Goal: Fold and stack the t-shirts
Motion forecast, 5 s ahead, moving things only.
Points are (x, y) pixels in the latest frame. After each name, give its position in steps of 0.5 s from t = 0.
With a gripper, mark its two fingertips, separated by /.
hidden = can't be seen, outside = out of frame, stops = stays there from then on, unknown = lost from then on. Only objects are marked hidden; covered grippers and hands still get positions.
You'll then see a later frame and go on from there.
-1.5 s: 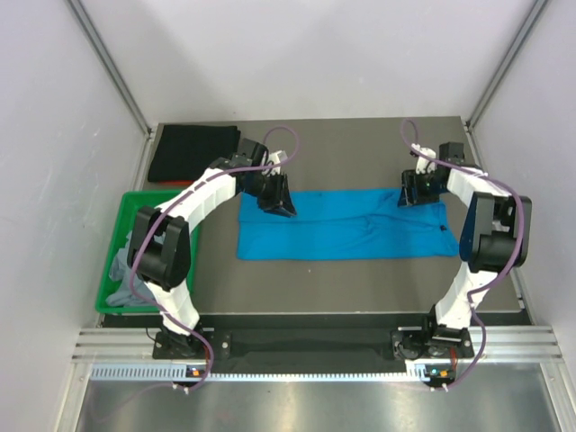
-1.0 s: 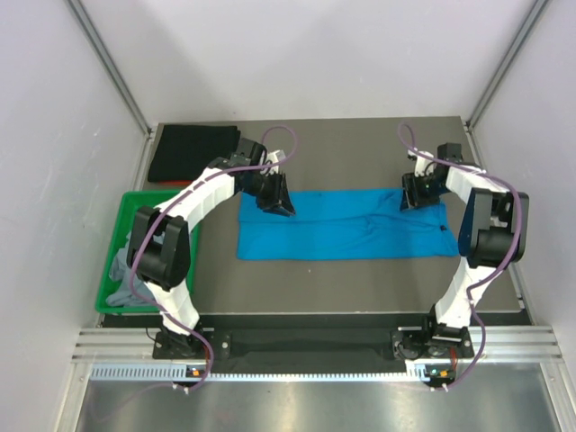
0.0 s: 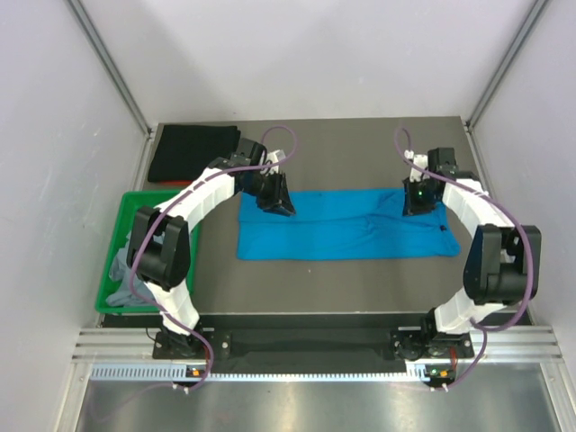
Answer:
robot's left gripper: (291, 214)/(295, 213) (292, 215)/(296, 214) (293, 215)/(297, 214) (294, 214)/(298, 213) (293, 214)/(297, 213) (291, 214)/(295, 213) (288, 200)/(293, 199) (288, 209)/(292, 208) (290, 214)/(294, 213) stops
robot's right gripper: (405, 214)/(405, 214) (407, 210)/(420, 209) (412, 210)/(426, 209) (412, 213)/(422, 213) (409, 218)/(418, 218) (405, 214)/(416, 215) (413, 205)/(425, 210) (397, 199)/(408, 200) (396, 203)/(406, 202) (398, 203)/(409, 201) (399, 207)/(410, 205)

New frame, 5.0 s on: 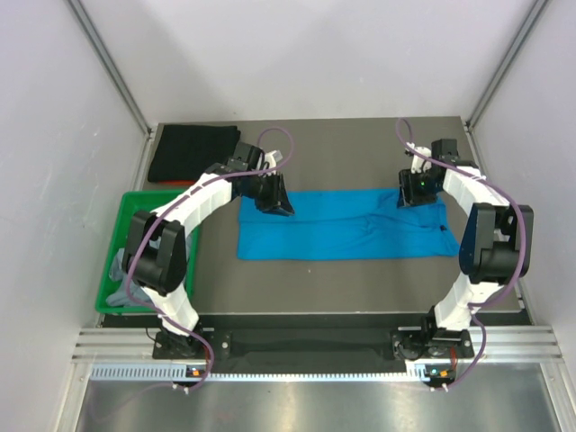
robot's right gripper: (398, 207)/(410, 205) (398, 207)/(409, 205) (398, 208)/(409, 206) (398, 209)/(410, 207) (400, 216)/(411, 215) (404, 216)/(415, 214) (410, 213)/(422, 211) (409, 216)/(421, 214) (411, 217)/(416, 217) (412, 220)/(414, 219) (396, 205)/(406, 203)

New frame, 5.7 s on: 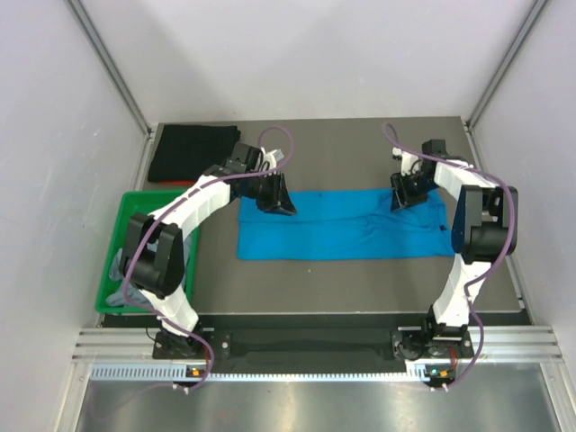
robot's left gripper: (292, 213)/(296, 212) (292, 213)/(296, 212) (293, 214)/(297, 213) (293, 214)/(297, 213) (293, 214)/(297, 213) (293, 214)/(297, 213) (293, 214)/(297, 213) (294, 214)/(298, 213) (294, 214)/(299, 213) (296, 207)/(301, 205) (270, 198)/(275, 196)
robot's right gripper: (392, 210)/(401, 208) (393, 210)/(397, 209) (394, 219)/(398, 218) (396, 217)/(401, 217) (395, 212)/(400, 211) (398, 204)/(404, 202) (397, 213)/(401, 211) (396, 210)/(397, 210) (388, 217)/(388, 217) (386, 223)/(393, 221) (418, 200)/(430, 205)

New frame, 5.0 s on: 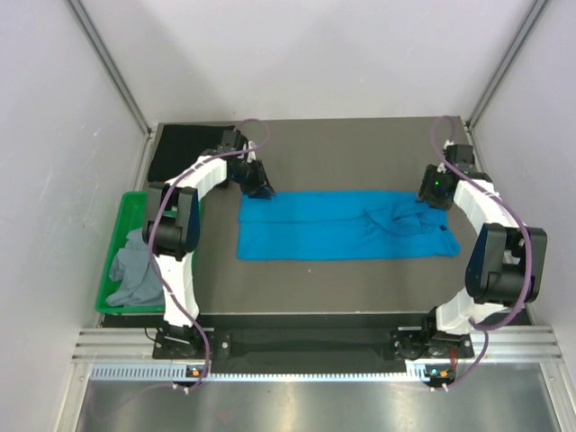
robot's right gripper: (417, 201)/(429, 205) (430, 197)/(438, 202) (433, 204)/(433, 204) (437, 203)/(437, 203) (440, 195)/(443, 199) (439, 185)/(447, 192) (430, 185)/(443, 192) (425, 187)/(439, 192) (431, 194)/(438, 196) (438, 194)/(439, 195) (436, 191)/(436, 191)

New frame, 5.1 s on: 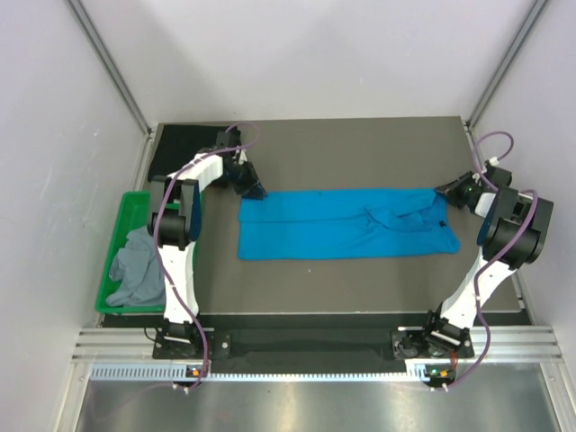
robot's left gripper: (262, 199)/(265, 196) (261, 191)/(266, 188) (271, 204)/(276, 201) (269, 204)/(274, 201) (267, 203)/(272, 201) (267, 203)/(272, 201) (281, 211)/(286, 209) (338, 219)/(346, 215) (360, 227)/(368, 222) (368, 223)/(376, 217) (371, 222)/(378, 217)
robot's right gripper: (437, 190)/(437, 190) (440, 184)/(448, 193) (405, 186)/(418, 190) (381, 213)/(393, 212) (379, 217)/(391, 215) (378, 226)/(391, 224) (383, 229)/(395, 228) (431, 222)/(440, 232) (429, 231)/(435, 240) (427, 228)/(432, 236) (427, 228)/(429, 233)

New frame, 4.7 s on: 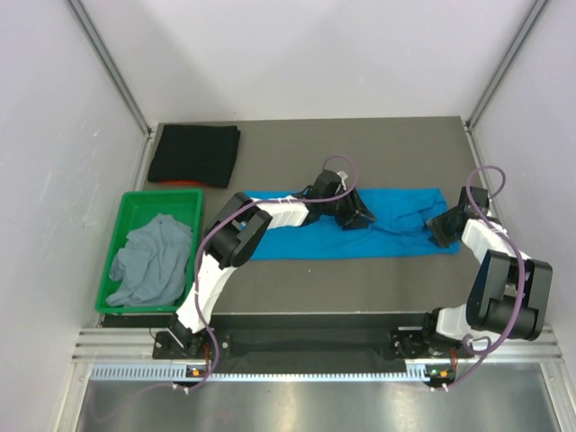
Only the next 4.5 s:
robot's left gripper: (368, 226)/(376, 220) (372, 222)/(379, 217) (377, 219)/(377, 219) (374, 222)/(374, 222) (368, 225)/(368, 225) (366, 226)/(366, 226) (360, 230)/(360, 230) (369, 228)/(373, 226) (375, 233)/(380, 231) (373, 234)/(379, 232)
robot's right gripper: (426, 229)/(430, 237) (427, 229)/(427, 229) (430, 225)/(430, 225) (431, 235)/(431, 235) (429, 239)/(429, 239) (429, 244)/(429, 244) (431, 244)/(431, 244) (428, 249)/(428, 249) stops

